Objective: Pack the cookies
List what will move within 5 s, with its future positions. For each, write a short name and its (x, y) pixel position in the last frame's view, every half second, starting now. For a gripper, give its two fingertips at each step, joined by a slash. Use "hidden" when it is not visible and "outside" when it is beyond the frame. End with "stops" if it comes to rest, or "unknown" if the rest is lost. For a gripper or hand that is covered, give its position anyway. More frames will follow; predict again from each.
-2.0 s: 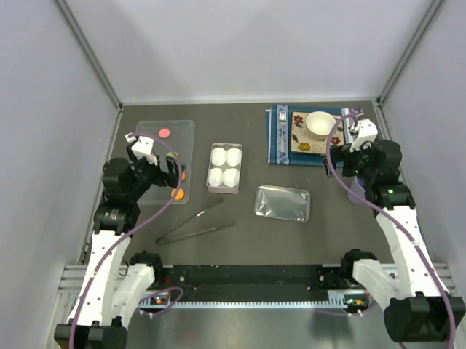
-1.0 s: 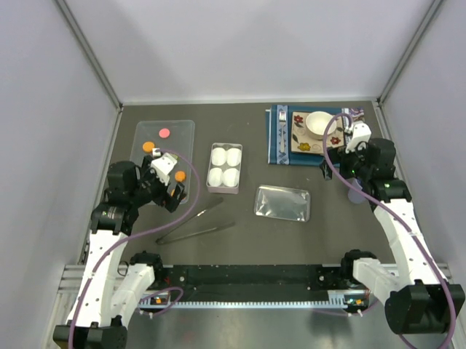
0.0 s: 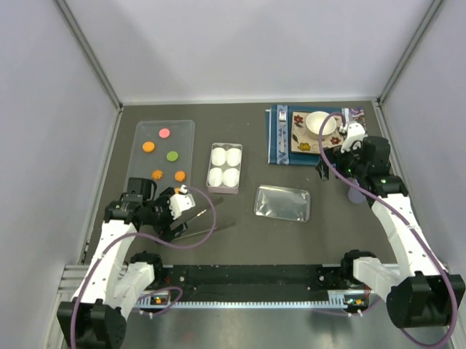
robot's left gripper: (173, 211)/(181, 234) (172, 219)/(178, 241) (172, 222)/(177, 244) (173, 221)/(179, 242) (175, 219)/(183, 240) (175, 219)/(183, 240) (176, 221)/(182, 237) (177, 221)/(182, 236) (175, 222)/(182, 241) (176, 222)/(183, 240) (178, 220)/(183, 236)

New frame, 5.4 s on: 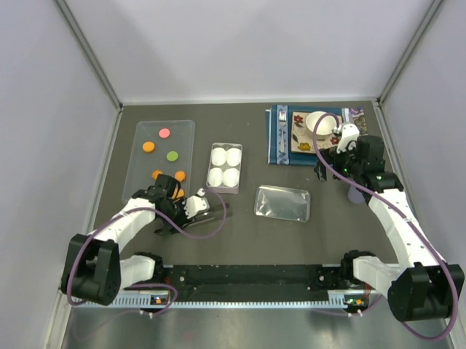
metal tongs: (197, 220) (198, 222) (195, 213) (198, 208) (197, 193) (182, 176) (159, 167) (154, 164) (154, 165) stops
robot's left gripper: (180, 224)/(182, 231) (181, 227)/(183, 234) (183, 213)/(185, 221) (184, 209)/(187, 216) (181, 198)/(185, 204) (168, 183)/(174, 188) (144, 178)/(151, 181) (141, 173)/(149, 176) (140, 173)/(149, 176) (143, 177)/(152, 179) (145, 177)/(154, 180)

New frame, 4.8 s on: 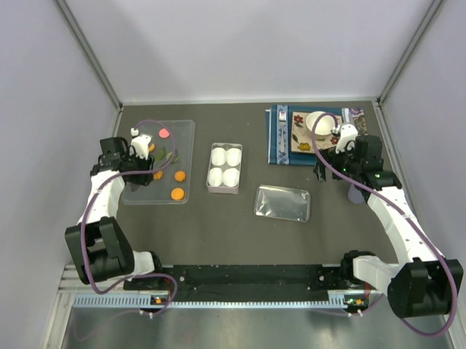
metal tongs: (154, 168) (156, 169) (157, 171) (159, 173) (161, 171) (174, 166) (193, 164) (197, 163) stops
green round cookie: (172, 156) (172, 156) (172, 156) (173, 158) (177, 157) (193, 151) (215, 151) stops
robot's left gripper: (144, 175)/(153, 178) (145, 177)/(154, 180) (146, 179)/(155, 182) (147, 180)/(154, 182) (149, 180)/(155, 182) (158, 172)/(164, 175) (182, 169)/(187, 172) (185, 168)/(190, 172) (187, 165)/(192, 169) stops

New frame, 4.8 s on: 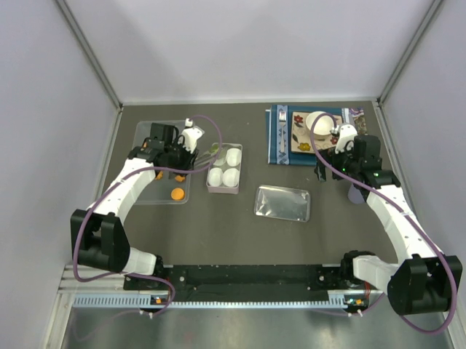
metal tongs: (200, 161) (200, 161) (200, 161) (200, 161) (195, 158) (173, 146) (159, 168) (156, 187) stops
robot's left gripper: (188, 166)/(193, 170) (187, 165)/(192, 170) (186, 165)/(192, 170) (185, 164)/(192, 170) (182, 161)/(190, 167) (164, 155)/(173, 159) (148, 178)/(157, 183) (145, 193)/(154, 198) stops

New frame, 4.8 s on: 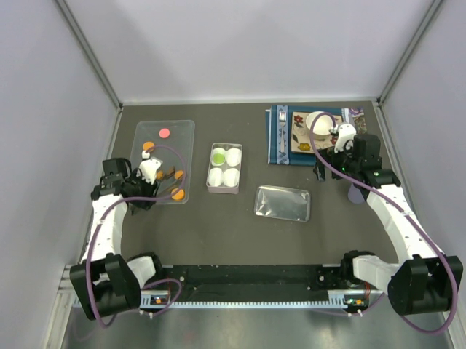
metal tongs: (157, 190) (157, 190) (159, 181) (162, 169) (186, 163) (202, 161) (208, 160) (211, 160) (211, 161) (211, 161) (206, 157)
orange round cookie: (179, 175) (178, 174) (179, 164) (183, 151) (208, 149) (224, 151) (229, 152) (232, 154) (233, 156) stops
robot's left gripper: (147, 197)/(155, 201) (148, 197)/(154, 200) (146, 191)/(152, 194) (152, 178)/(158, 181) (173, 173)/(178, 176) (190, 168)/(195, 171) (198, 164)/(203, 167) (200, 165)/(205, 169) (200, 166)/(206, 171) (199, 165)/(207, 171) (196, 160)/(204, 166)

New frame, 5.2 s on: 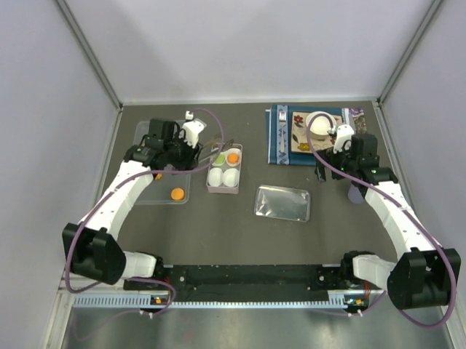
metal tongs: (200, 154) (151, 153) (131, 163) (130, 161) (131, 161) (132, 160) (133, 158) (133, 157) (135, 157) (137, 158) (175, 163)
orange round cookie: hidden (149, 147) (149, 147) (149, 147) (149, 147) (149, 146) (149, 144) (149, 144) (152, 145) (156, 147) (197, 153)
robot's left gripper: (190, 158)/(197, 164) (140, 164)/(149, 167) (126, 176)/(135, 178) (122, 173)/(132, 174) (125, 175)/(135, 176) (127, 172)/(136, 173) (128, 170)/(137, 171) (128, 168)/(137, 169) (130, 168)/(137, 170) (131, 166)/(138, 168) (160, 169)/(166, 172)

